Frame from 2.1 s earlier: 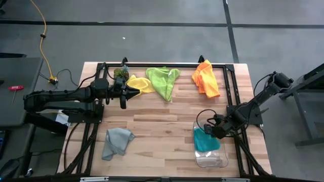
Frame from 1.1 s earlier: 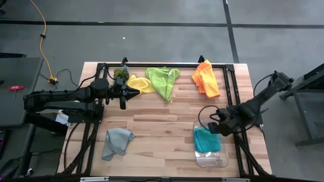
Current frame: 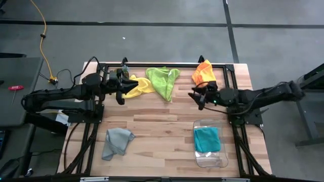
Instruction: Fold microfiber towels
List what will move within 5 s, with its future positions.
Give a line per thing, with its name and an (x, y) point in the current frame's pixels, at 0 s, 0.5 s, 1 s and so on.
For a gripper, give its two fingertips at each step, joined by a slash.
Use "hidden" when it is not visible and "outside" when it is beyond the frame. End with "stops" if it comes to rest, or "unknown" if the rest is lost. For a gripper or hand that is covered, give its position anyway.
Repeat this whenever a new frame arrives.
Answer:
robot's left gripper: (138, 82)/(139, 84) (139, 81)/(139, 85) (144, 81)/(145, 89) (133, 119)/(129, 127) (126, 148)/(120, 155) (124, 150)/(119, 156) (124, 151)/(120, 156) (124, 151)/(122, 153) (126, 148)/(125, 150) (125, 149)/(121, 155) (123, 151)/(120, 155)
robot's right gripper: (188, 93)/(191, 88) (187, 85)/(190, 80) (187, 85)/(191, 80) (187, 85)/(191, 81) (187, 86)/(191, 82) stops

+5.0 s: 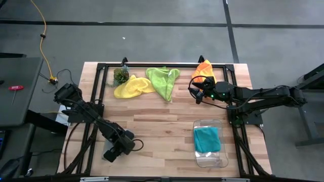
gray microfiber towel: (116, 142) (116, 142) (130, 129) (150, 112) (157, 105) (156, 106) (156, 106) (156, 106) (157, 107) (158, 106) (159, 97)
robot's left gripper: (123, 151)/(120, 155) (122, 153)/(121, 153) (137, 127)/(137, 127) (153, 90)/(153, 90) (153, 105)/(153, 105) (153, 102)/(153, 102) (153, 101)/(153, 101) (153, 101)/(153, 101) (153, 104)/(153, 104) (143, 92)/(143, 92) (142, 80)/(142, 80)
robot's right gripper: (188, 88)/(192, 84) (188, 88)/(192, 84) (188, 88)/(192, 84) (187, 91)/(190, 88) (179, 105)/(181, 99) (173, 112)/(174, 105) (170, 112)/(170, 105) (172, 108)/(172, 106) (175, 108)/(175, 108) (180, 101)/(180, 101) (180, 89)/(180, 89)

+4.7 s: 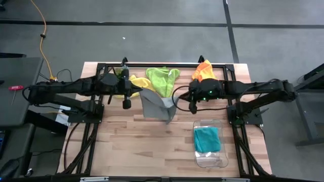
gray microfiber towel: (158, 106) (160, 90) (156, 103) (153, 119) (157, 97) (152, 82) (148, 84) (152, 83) (155, 93) (157, 113) (157, 120)
robot's left gripper: (143, 89)/(143, 89) (140, 78)/(140, 78) (138, 104)/(138, 104) (135, 115)/(135, 115) (137, 90)/(137, 90) (126, 67)/(126, 67) (123, 65)/(123, 65) (129, 74)/(129, 74) (134, 86)/(134, 86) (131, 118)/(131, 118) (132, 127)/(132, 127)
robot's right gripper: (179, 97)/(179, 97) (184, 87)/(184, 87) (177, 108)/(177, 108) (177, 118)/(177, 118) (184, 83)/(184, 83) (184, 76)/(184, 76) (181, 79)/(181, 79) (186, 75)/(186, 75) (186, 87)/(186, 87) (183, 119)/(183, 119) (183, 127)/(183, 127)

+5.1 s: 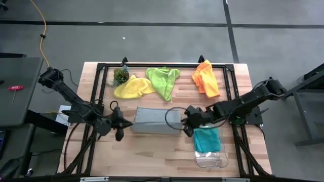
gray microfiber towel: (157, 121) (157, 121) (157, 120) (157, 120) (158, 120) (158, 119) (158, 119) (158, 119) (159, 119) (159, 115) (157, 111)
robot's left gripper: (133, 124)/(133, 124) (135, 114)/(135, 114) (136, 110)/(136, 110) (137, 111)/(138, 112) (136, 110)/(137, 112) (135, 104)/(137, 108) (146, 110)/(147, 115) (161, 120)/(161, 120) (153, 119)/(153, 119) (148, 113)/(148, 113) (148, 108)/(148, 108)
robot's right gripper: (183, 124)/(183, 124) (183, 113)/(183, 113) (182, 116)/(182, 116) (182, 114)/(182, 114) (181, 114)/(184, 112) (189, 111)/(195, 108) (188, 113)/(193, 108) (191, 103)/(196, 99) (191, 101)/(197, 97) (190, 100)/(196, 97) (183, 107)/(189, 105)

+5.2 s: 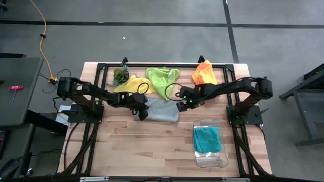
gray microfiber towel: (156, 110) (156, 110) (156, 110) (164, 109) (174, 108) (182, 108) (181, 108) (179, 109) stops
robot's left gripper: (149, 108)/(149, 108) (150, 111)/(150, 111) (151, 110)/(151, 110) (149, 98)/(149, 98) (145, 93)/(145, 93) (145, 94)/(145, 94) (145, 93)/(145, 93) stops
robot's right gripper: (181, 110)/(187, 109) (175, 113)/(181, 113) (173, 111)/(179, 111) (178, 110)/(178, 110) (191, 106)/(191, 106) (202, 101)/(202, 101) (192, 99)/(192, 99) (180, 106)/(180, 106) (176, 106)/(178, 106) (170, 102)/(175, 102) (190, 105)/(196, 104)

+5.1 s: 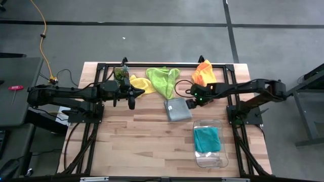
gray microfiber towel: (178, 109) (178, 109) (179, 109) (181, 107) (189, 102) (208, 111) (221, 139) (207, 144) (209, 143) stops
robot's right gripper: (189, 106)/(196, 104) (183, 109)/(189, 107) (186, 107)/(188, 107) (189, 106)/(189, 106) (191, 100)/(191, 100) (208, 108)/(208, 108) (221, 133)/(221, 133) (207, 139)/(207, 139) (212, 139)/(212, 139) stops

